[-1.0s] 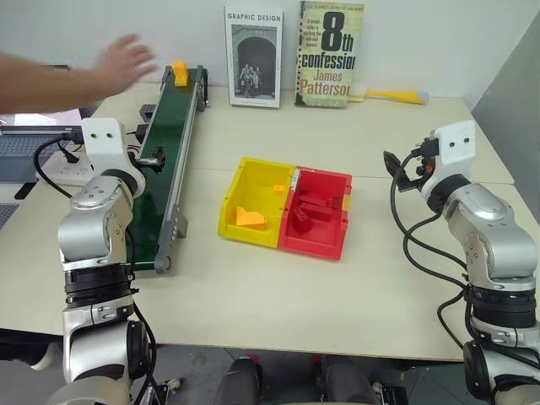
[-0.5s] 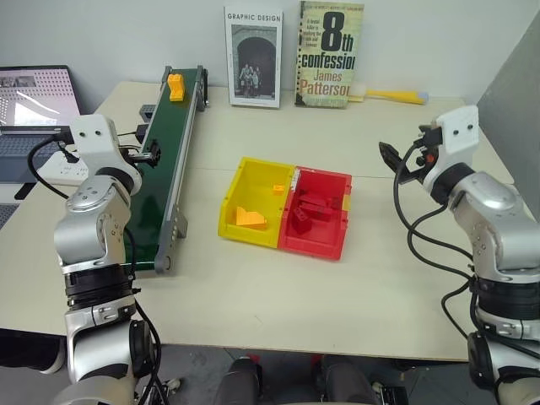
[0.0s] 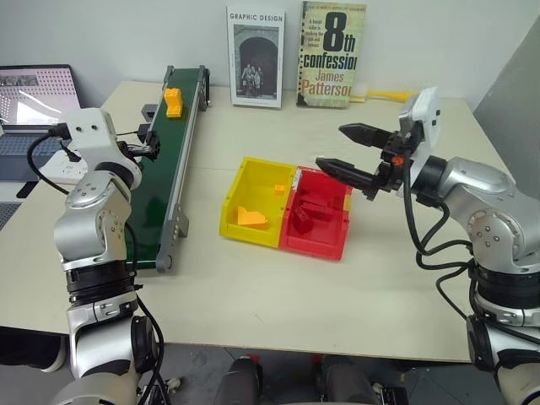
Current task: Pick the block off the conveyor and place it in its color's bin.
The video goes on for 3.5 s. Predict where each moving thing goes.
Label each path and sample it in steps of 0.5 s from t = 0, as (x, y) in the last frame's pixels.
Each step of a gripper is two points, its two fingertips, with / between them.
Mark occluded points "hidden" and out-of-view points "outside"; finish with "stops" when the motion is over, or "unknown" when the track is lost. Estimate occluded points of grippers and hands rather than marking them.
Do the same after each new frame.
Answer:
yellow toy block: (173, 102) (168, 121) (160, 141) (154, 166) (153, 176) (189, 177) (236, 187) (263, 192)
left gripper: (114, 137)/(153, 136) (118, 144)/(156, 145) (124, 147)/(160, 148) (135, 155)/(160, 155) (140, 160)/(160, 161) (178, 157)/(198, 162) (227, 162)/(251, 174) (247, 161)/(273, 177)
right gripper: (316, 160)/(338, 128) (313, 169)/(335, 132) (311, 175)/(332, 138) (310, 173)/(332, 137) (313, 172)/(335, 136) (321, 185)/(342, 146) (329, 206)/(348, 163) (335, 218)/(353, 173)

